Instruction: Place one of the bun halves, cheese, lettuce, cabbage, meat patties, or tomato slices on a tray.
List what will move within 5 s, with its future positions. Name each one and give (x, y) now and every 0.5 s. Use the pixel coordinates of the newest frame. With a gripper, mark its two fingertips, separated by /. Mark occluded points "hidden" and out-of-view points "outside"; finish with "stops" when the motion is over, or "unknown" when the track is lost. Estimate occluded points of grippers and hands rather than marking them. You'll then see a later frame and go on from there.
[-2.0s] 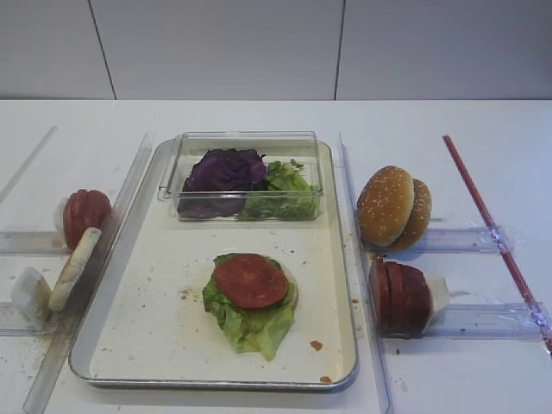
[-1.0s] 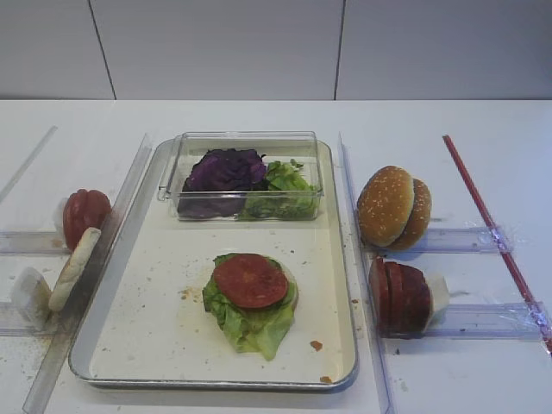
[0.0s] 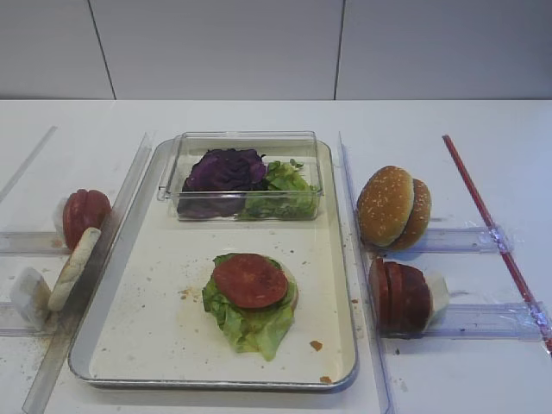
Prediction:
robot's right gripper: outside outside outside (472, 215)/outside (351, 260)/(442, 262) (333, 252)/(416, 252) (330, 251)/(397, 251) (340, 275)/(398, 272) (331, 275)/(384, 273) (338, 270)/(390, 267) (334, 275)/(384, 271)

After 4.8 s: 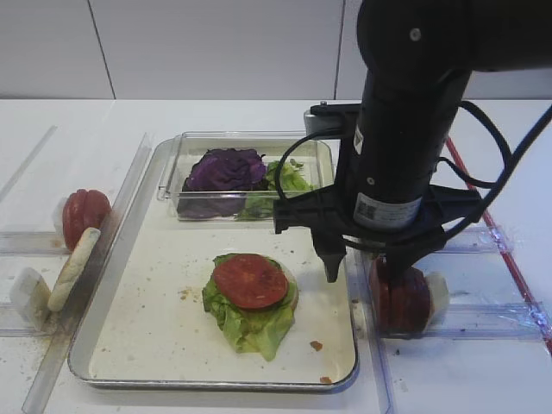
round pink meat slice: (379, 294) (379, 294) (379, 294) (379, 295) (379, 296) (381, 296) (384, 295) (369, 270) (348, 247) (325, 257) (290, 254)
robot's right gripper: (335, 274)/(386, 270) (333, 274)/(383, 271) (337, 281)/(385, 277) (345, 281)/(380, 278) (363, 281)/(381, 279) (373, 285)/(384, 284) (380, 283)/(391, 282) (370, 256)/(380, 256) (345, 225)/(356, 225) (321, 230)/(333, 231) (289, 228)/(300, 229)

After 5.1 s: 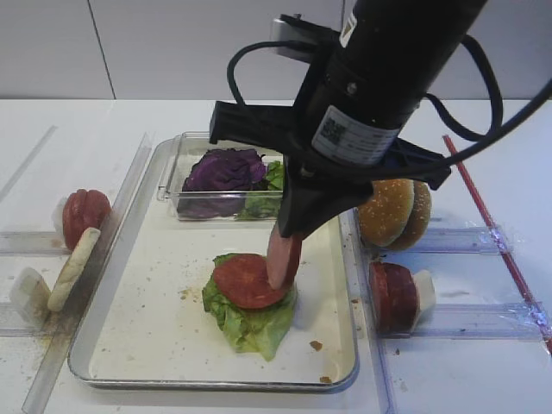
round pink meat slice: (284, 253) (251, 263) (222, 277) (218, 272) (217, 267) (219, 271) (221, 275) (229, 271) (240, 275) (247, 278) (251, 279)
robot's right gripper: (283, 226)/(295, 228) (262, 221)/(273, 224) (225, 248)/(236, 250) (213, 233)/(223, 236) (216, 244)/(226, 247) (219, 249)/(229, 251) (219, 249)/(229, 252) (228, 253)/(237, 255) (246, 257)/(255, 259) (260, 262)/(270, 263) (259, 266)/(289, 270)

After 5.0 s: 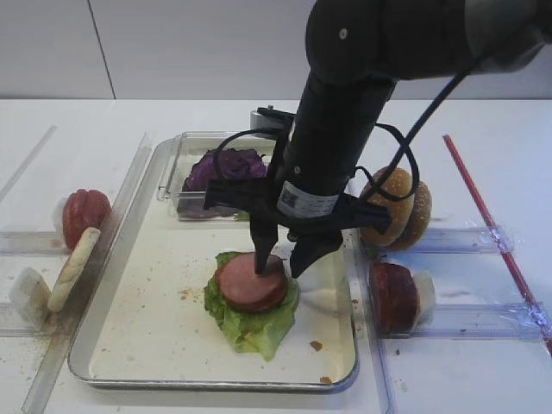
robot's right gripper: (259, 266)/(289, 270) (263, 278)/(312, 281) (253, 210)/(303, 212) (246, 196)/(296, 198) (265, 176)/(314, 180) (312, 121)/(362, 126) (355, 109)/(406, 113) (431, 84)/(485, 89) outside outside outside

